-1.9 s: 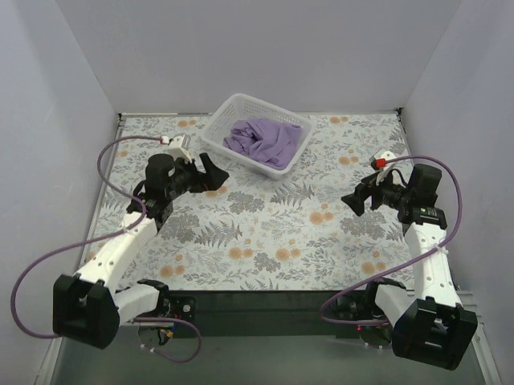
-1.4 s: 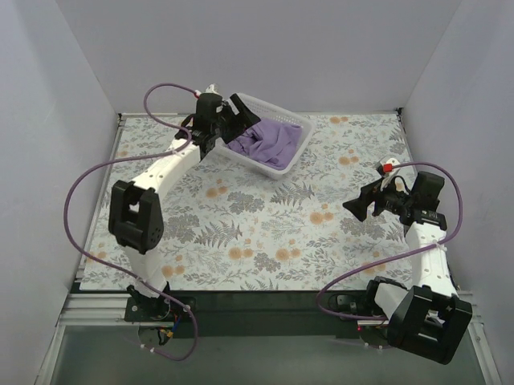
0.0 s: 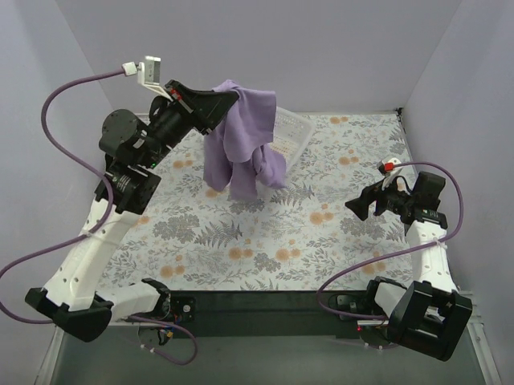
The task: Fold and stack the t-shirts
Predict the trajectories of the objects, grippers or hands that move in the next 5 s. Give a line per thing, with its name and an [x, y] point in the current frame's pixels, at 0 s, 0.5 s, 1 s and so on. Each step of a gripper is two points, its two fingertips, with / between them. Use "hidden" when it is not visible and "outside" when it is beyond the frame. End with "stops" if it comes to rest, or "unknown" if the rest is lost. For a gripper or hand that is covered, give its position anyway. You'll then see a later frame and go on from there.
purple t-shirt: [243, 141] [249, 178] [256, 202] [254, 221] [254, 223] [253, 222] [253, 222] [252, 223] [248, 224] stops
white plastic basket: [258, 135] [258, 135] [258, 135] [258, 135] [258, 135] [258, 135] [258, 135] [255, 144] [193, 130] [177, 148] [172, 160]
robot's left gripper: [236, 91]/[238, 91] [249, 120]/[250, 121] [261, 141]/[262, 142] [226, 173]/[248, 170] [254, 191]/[264, 191] [224, 172]/[247, 174] [232, 168]/[245, 147] [238, 162]/[240, 157] [213, 168]/[216, 165] [147, 163]/[150, 162] [123, 168]/[141, 155]

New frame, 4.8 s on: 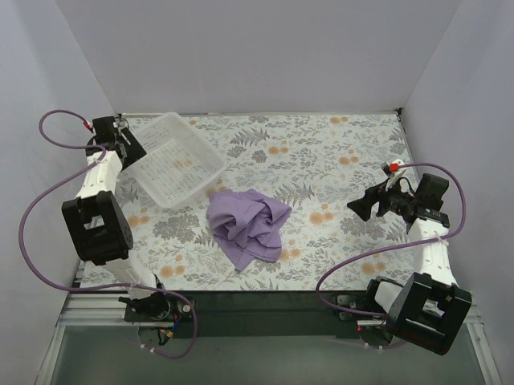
purple t-shirt: [247, 225] [247, 225] [247, 225] [247, 225] [247, 225] [247, 225] [247, 225] [247, 225] [254, 224] [268, 215] [296, 188]
white plastic basket: [172, 160] [171, 161] [163, 160] [153, 154] [145, 149] [138, 145] stops
robot's left gripper: [123, 168]/[141, 155] [178, 135]/[194, 119] [200, 158]/[210, 150] [190, 165]/[194, 165] [177, 159]/[180, 160] [169, 149]/[195, 146] [216, 213]/[231, 208] [228, 234]/[245, 229] [239, 230]/[250, 228] [240, 204]/[242, 204] [228, 168]/[229, 168]
robot's right gripper: [348, 203]/[365, 190] [348, 203]/[365, 190] [348, 202]/[365, 190] [348, 202]/[365, 190] [348, 202]/[365, 190] [338, 211]/[351, 196] [297, 210]/[304, 195] [282, 213]/[292, 203] [283, 210]/[285, 208] [310, 178]/[310, 178] [370, 143]/[370, 143]

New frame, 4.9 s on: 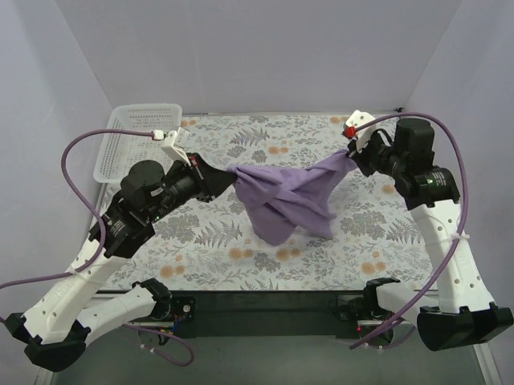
purple t-shirt: [290, 195] [311, 170] [309, 157] [304, 187] [300, 224] [302, 230] stops
robot's left gripper: [235, 174]/[237, 174] [207, 169]/[209, 169] [225, 145]/[227, 145] [235, 164]/[237, 165] [226, 249]/[238, 247] [244, 221]/[258, 219] [264, 194]/[274, 197] [290, 182]/[298, 185] [293, 181]/[301, 184] [294, 187]/[299, 189] [291, 188]/[293, 188]
robot's right gripper: [348, 152]/[348, 152] [389, 131]/[389, 131] [379, 105]/[379, 105] [373, 154]/[373, 154] [355, 235]/[368, 210] [336, 225]/[347, 210] [343, 216]/[358, 204] [346, 212]/[361, 201] stops

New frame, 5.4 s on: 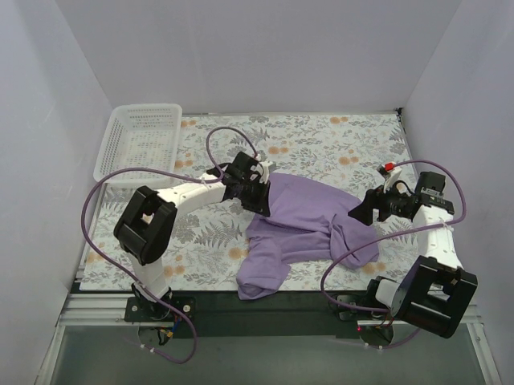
purple t-shirt: [302, 231] [300, 230] [300, 230] [300, 230] [300, 230] [300, 230] [300, 230] [300, 230] [299, 229] [273, 220] [266, 221]
robot's left gripper: [269, 215]/[270, 215] [255, 228]/[258, 229] [262, 190]/[272, 191] [268, 200]/[276, 201] [271, 195]/[278, 196] [272, 195]/[277, 196] [274, 197]/[276, 197] [271, 195]/[273, 195] [248, 193]/[249, 193] [189, 162]/[191, 162] [172, 174]/[174, 174]
robot's right gripper: [349, 212]/[362, 203] [346, 212]/[359, 203] [342, 214]/[354, 205] [342, 214]/[354, 205] [342, 214]/[354, 205] [342, 214]/[354, 206] [342, 215]/[354, 206] [340, 216]/[352, 207] [343, 200]/[355, 190] [342, 201]/[354, 192] [342, 219]/[352, 206]

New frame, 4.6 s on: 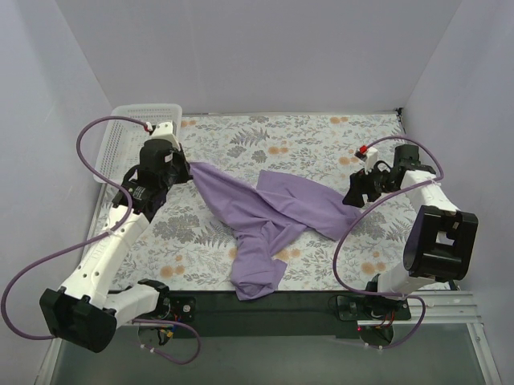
purple t-shirt: [270, 219] [266, 221] [263, 222] [263, 221] [260, 220] [260, 220] [260, 220] [260, 220] [261, 220] [260, 208] [241, 151]
robot's left gripper: [187, 164]/[189, 164] [171, 175]/[173, 174] [173, 179]/[175, 179] [173, 181]/[175, 181] [176, 182]/[178, 181] [177, 183]/[179, 182] [178, 182]/[180, 182] [179, 183]/[181, 182] [179, 183]/[181, 182] [167, 144]/[169, 143] [74, 70]/[77, 70]
robot's right gripper: [342, 201]/[354, 192] [342, 220]/[353, 207] [336, 232]/[341, 225] [331, 187]/[331, 187] [318, 179]/[331, 169] [322, 185]/[329, 177] [319, 188]/[325, 181] [321, 185]/[323, 184] [322, 184]/[322, 184] [354, 142]/[354, 142] [467, 64]/[467, 64]

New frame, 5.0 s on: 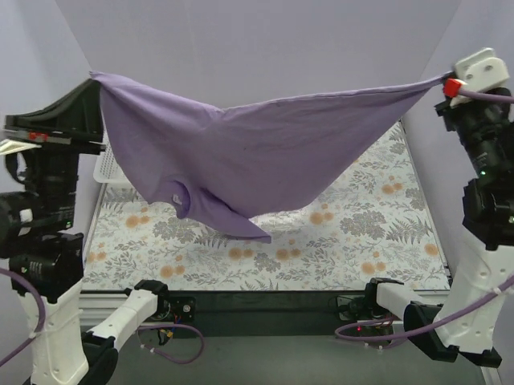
purple t-shirt: [239, 150] [265, 164] [274, 215] [285, 214] [291, 209] [292, 205] [292, 205] [292, 205] [292, 205] [292, 205] [296, 209]
robot's left gripper: [92, 76]/[95, 76] [12, 66]/[15, 67] [171, 84]/[173, 83] [213, 130]/[215, 130] [210, 115]/[211, 115] [209, 110]/[219, 104] [202, 188]/[215, 182] [198, 241]/[207, 232] [199, 257]/[212, 248] [199, 255]/[208, 248] [208, 253]/[210, 251]
robot's right gripper: [448, 72]/[448, 72] outside [407, 123]/[407, 123] [365, 155]/[365, 155] [371, 127]/[371, 127] [353, 142]/[375, 133] [366, 223]/[381, 204] [377, 240]/[394, 228] [382, 228]/[400, 221] [390, 225]/[407, 222] [400, 226]/[400, 226]

